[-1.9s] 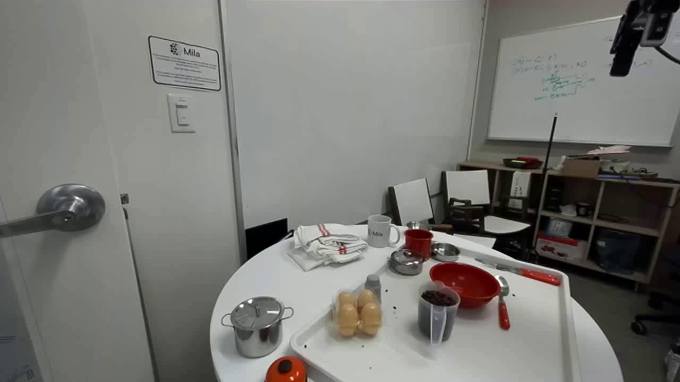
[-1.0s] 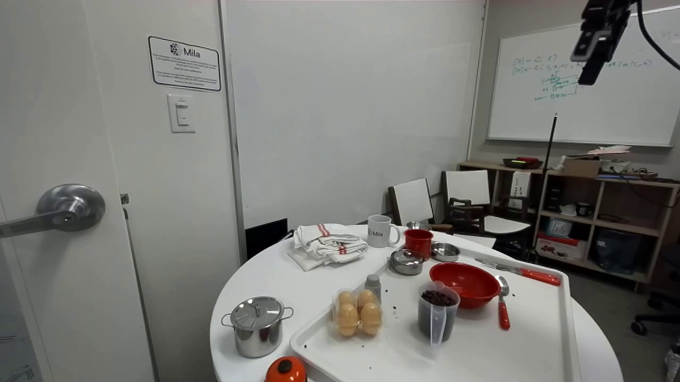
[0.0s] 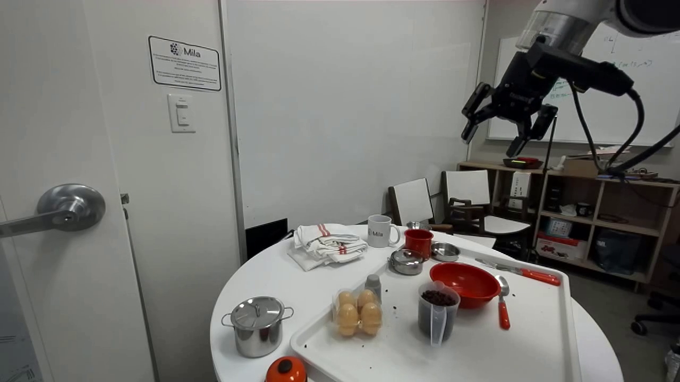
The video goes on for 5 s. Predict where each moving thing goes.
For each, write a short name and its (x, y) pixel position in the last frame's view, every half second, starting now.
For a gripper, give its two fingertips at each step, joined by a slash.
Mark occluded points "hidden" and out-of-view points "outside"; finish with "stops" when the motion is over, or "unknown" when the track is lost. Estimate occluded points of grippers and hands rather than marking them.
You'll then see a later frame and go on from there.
gripper: (505, 155)/(464, 142) (534, 181)/(485, 178) (535, 187)/(485, 186) (527, 233)/(477, 237) (501, 258)/(452, 261) (484, 278)/(435, 279) (474, 292)/(425, 294) (467, 298)/(420, 302) (467, 298)/(420, 302) (470, 303)/(424, 306) (473, 312)/(425, 314)

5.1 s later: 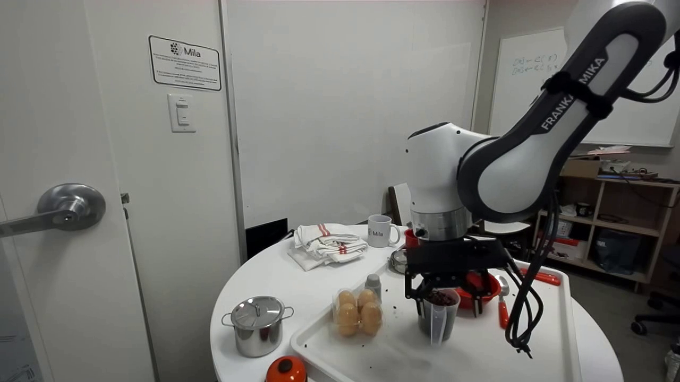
gripper: (473, 314)/(425, 315) (461, 328)/(427, 327) (448, 330)/(436, 329) (449, 331)/(434, 330) (444, 332)/(439, 332) (457, 330)/(425, 329) (448, 332)/(430, 331) (440, 331)/(437, 331) (450, 331)/(429, 331) (465, 327)/(420, 328) (455, 327)/(429, 328)

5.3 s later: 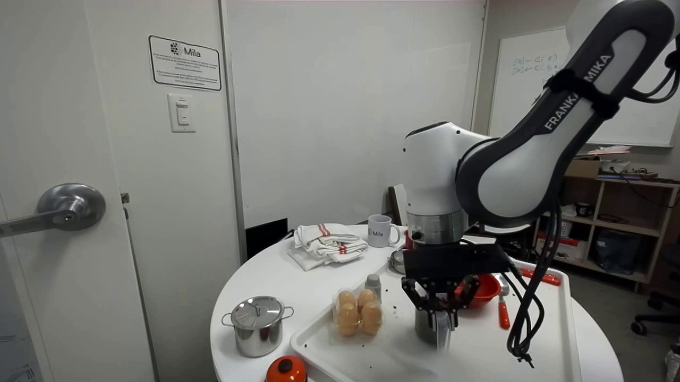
clear measuring cup with dark beans: (433, 318) (441, 296) (451, 265) (464, 262) (459, 262) (462, 271) (468, 263) (478, 254) (489, 244) (499, 234) (494, 228)
gripper: (449, 327)/(435, 327) (450, 316)/(436, 316) (465, 267)/(452, 267) (483, 259)/(469, 262) (473, 258)/(460, 261) (476, 264)/(462, 267) (478, 258)/(464, 259) (483, 230)/(468, 231) (505, 224)/(490, 225) (518, 213)/(502, 216) (518, 214)/(502, 216)

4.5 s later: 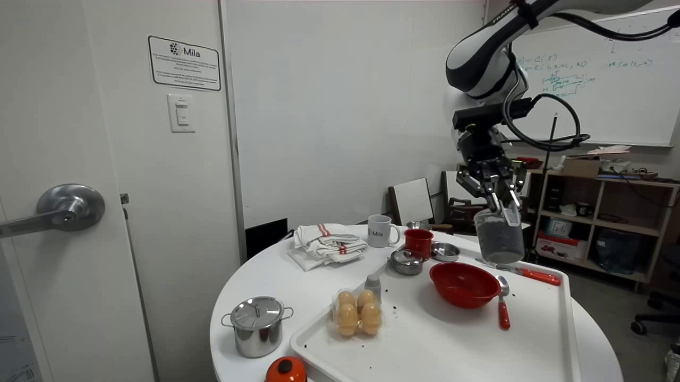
clear measuring cup with dark beans: (499, 235) (495, 229) (490, 223) (485, 217) (482, 213) (479, 210) (473, 215) (465, 231) (443, 255) (425, 262) (423, 255)
gripper: (518, 214)/(502, 216) (517, 214)/(502, 216) (510, 213)/(495, 216) (498, 192)/(483, 195) (495, 184)/(480, 187) (492, 180)/(478, 183) (480, 191)/(466, 193) (472, 209)/(458, 212) (449, 242)/(436, 244) (425, 260)/(414, 258) (421, 255)/(410, 251)

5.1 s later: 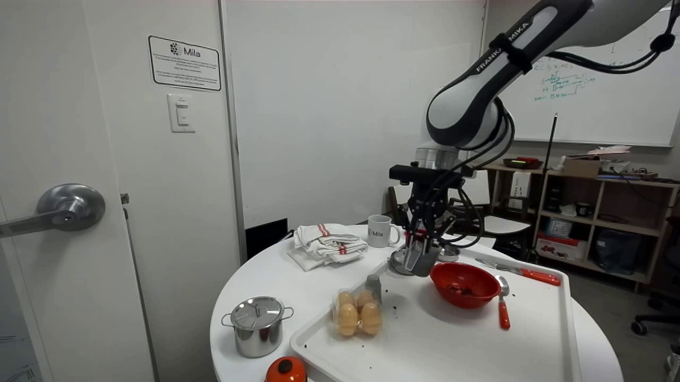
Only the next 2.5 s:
clear measuring cup with dark beans: (423, 254) (446, 260) (466, 273) (482, 299) (491, 320) (478, 329)
gripper: (423, 255)/(412, 251) (457, 258)/(444, 257) (478, 270)/(463, 270) (510, 302)/(494, 304) (508, 325)/(491, 326) (493, 335)/(477, 336)

